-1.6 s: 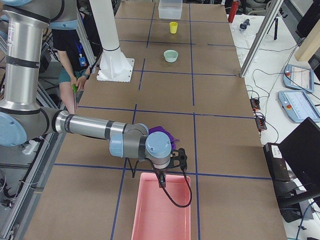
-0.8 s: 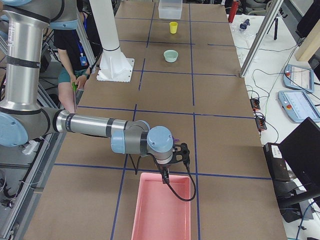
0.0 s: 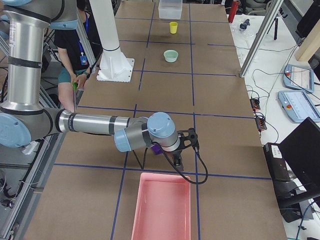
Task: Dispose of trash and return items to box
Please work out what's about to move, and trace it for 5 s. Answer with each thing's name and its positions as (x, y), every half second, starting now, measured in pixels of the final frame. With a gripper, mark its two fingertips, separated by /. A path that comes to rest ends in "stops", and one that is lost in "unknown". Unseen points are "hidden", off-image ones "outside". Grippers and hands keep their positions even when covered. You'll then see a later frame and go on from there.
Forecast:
yellow cup: (174, 28) (174, 28) (174, 28) (174, 28) (174, 28) (174, 21) (174, 13) (173, 6) (171, 0) (170, 3) (169, 5)
robot's left gripper: outside (186, 3)/(181, 7) (180, 15)/(178, 18) (177, 19)/(176, 22) (175, 23)/(174, 26) (174, 25)/(174, 25) (174, 16)/(174, 16) (176, 1)/(176, 1) outside outside (171, 7)/(171, 7)
robot's right gripper: (178, 149)/(182, 167) (179, 146)/(185, 163) (179, 142)/(185, 159) (177, 142)/(184, 159) (177, 143)/(183, 160) stops

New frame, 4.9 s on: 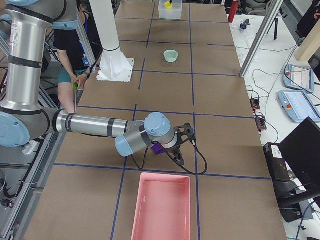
purple cloth: (161, 140) (161, 140) (161, 140) (161, 140) (161, 140) (161, 140) (163, 145) (166, 152) (169, 158) (167, 191) (165, 222)
robot's left gripper: (171, 5)/(171, 6) (171, 8)/(169, 8) (177, 4)/(170, 7) (183, 0)/(176, 4) outside/(178, 3) outside/(178, 3) outside/(178, 3) outside/(178, 3) outside/(179, 3) outside/(180, 3) outside/(182, 3)
robot's right gripper: (177, 145)/(182, 162) (177, 145)/(183, 161) (178, 137)/(184, 153) (174, 115)/(179, 129) (165, 118)/(168, 130) (159, 127)/(161, 135) (159, 134)/(160, 135) (164, 140)/(165, 141) (174, 150)/(175, 151) (182, 178)/(184, 180) (164, 200)/(168, 208)

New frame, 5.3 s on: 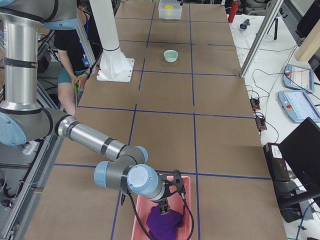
pale green bowl: (171, 56) (171, 56) (171, 56) (171, 56) (171, 56) (174, 43) (180, 22) (182, 11) hidden hidden hidden
robot's left gripper: (186, 4)/(182, 8) (182, 19)/(180, 22) (176, 34)/(176, 38) (170, 49)/(172, 53) (169, 52)/(170, 55) (172, 46)/(172, 46) (182, 22)/(182, 22) outside outside outside outside
robot's right gripper: (164, 189)/(168, 206) (165, 180)/(168, 201) (163, 180)/(166, 200) (166, 175)/(169, 195) (170, 162)/(174, 181) (174, 147)/(178, 164) (169, 142)/(170, 159) (168, 136)/(167, 153) stops

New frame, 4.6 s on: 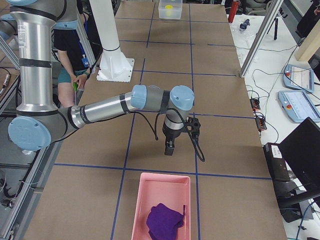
robot's left gripper: outside outside outside outside outside outside/(171, 3) outside/(171, 1) outside stops
robot's right gripper: (167, 137)/(167, 154) (167, 137)/(167, 154) (167, 137)/(167, 154) (167, 137)/(167, 154) (167, 137)/(167, 154) (167, 137)/(167, 154) (167, 137)/(167, 153) (167, 136)/(167, 152) (164, 142)/(165, 158) (161, 151)/(162, 168) (161, 152)/(162, 169)

